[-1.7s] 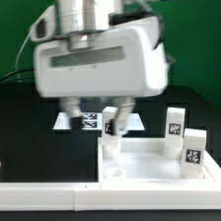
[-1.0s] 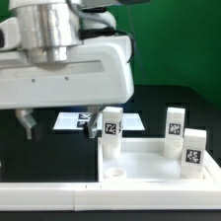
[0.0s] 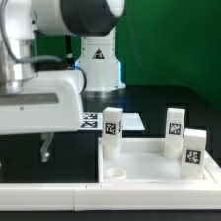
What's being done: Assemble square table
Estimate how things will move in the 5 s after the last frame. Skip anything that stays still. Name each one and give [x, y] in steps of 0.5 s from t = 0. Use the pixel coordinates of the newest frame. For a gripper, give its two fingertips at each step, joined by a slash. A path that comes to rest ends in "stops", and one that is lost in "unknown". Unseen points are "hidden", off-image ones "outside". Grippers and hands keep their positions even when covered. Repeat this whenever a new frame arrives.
white table leg with tags: hidden hidden [1, 172] [1, 172] [1, 171] [2, 171] [2, 171] [17, 171] [23, 169] [28, 161] [38, 143]
gripper: outside/[37, 161] outside/[32, 171] [10, 163]/[53, 163] [1, 160]/[47, 160] outside/[25, 169] outside/[19, 172] outside/[27, 175] [3, 174]/[48, 178] [11, 174]/[34, 176] [18, 155]/[36, 156] [28, 135]/[45, 136]

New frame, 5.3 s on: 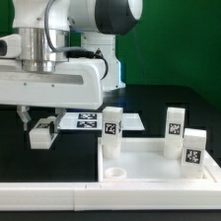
white table leg with tags: [44, 133] [53, 127] [47, 124] [47, 126] [49, 127] [49, 127] [49, 127] [49, 127] [49, 123] [44, 98] [50, 95]
gripper: [33, 132]/[49, 133] [43, 125]/[58, 127] [38, 121]/[51, 122] [36, 121]/[51, 123] [39, 118]/[71, 120] [35, 120]/[68, 121] [36, 121]/[66, 122] [38, 124]/[67, 127] [44, 125]/[59, 126] [37, 99]/[53, 99] [38, 93]/[55, 93]

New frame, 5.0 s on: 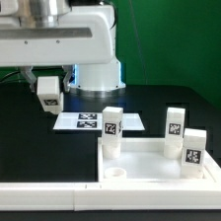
white table leg with tags: [50, 95] [74, 95] [76, 100] [89, 110] [101, 119] [114, 129] [119, 142] [117, 144] [117, 148] [119, 148] [119, 148]
gripper: [38, 93]/[55, 93] [63, 88]/[84, 87] [62, 90]/[83, 91] [134, 115]/[154, 114] [112, 112]/[133, 112] [103, 121]/[124, 122] [110, 131]/[131, 132] [108, 134]/[128, 136] [109, 140]/[128, 142] [104, 141]/[134, 143] [108, 143]/[153, 144]

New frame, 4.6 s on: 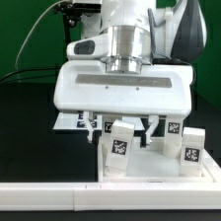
white table leg with tags: [119, 148] [119, 148] [118, 148] [116, 148] [112, 149] [112, 150] [112, 150] [113, 150] [114, 150] [117, 151] [120, 151]
gripper: [102, 143]/[137, 145] [105, 144]/[151, 145] [101, 142]/[140, 143] [111, 142]/[129, 144] [112, 144]/[120, 148] [113, 143]/[117, 151] [101, 140]/[135, 145] [93, 145]/[139, 144] [104, 145]/[126, 145] [113, 145]/[123, 150] [118, 145]/[123, 151]

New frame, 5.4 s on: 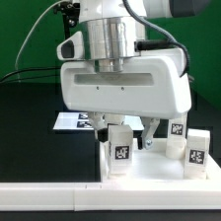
gripper: [107, 141]/[140, 147] [93, 142]/[140, 140] [103, 142]/[131, 141] [108, 141]/[125, 143] [118, 137]/[122, 143] [106, 137]/[132, 146] [97, 140]/[139, 144] [103, 144]/[134, 145] [111, 141]/[124, 146] [118, 140]/[118, 146] [102, 142]/[129, 151]

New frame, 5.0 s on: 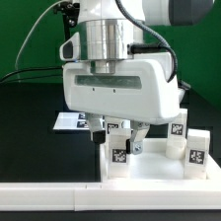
gripper: [102, 142]/[129, 151] [86, 144]/[127, 148] [87, 144]/[115, 146] [107, 143]/[120, 148] [115, 145]/[112, 153] [119, 141]/[125, 153] [109, 143]/[137, 151] [105, 149]/[142, 152] [113, 146]/[122, 151] [123, 146]/[122, 155] [123, 146]/[119, 155]

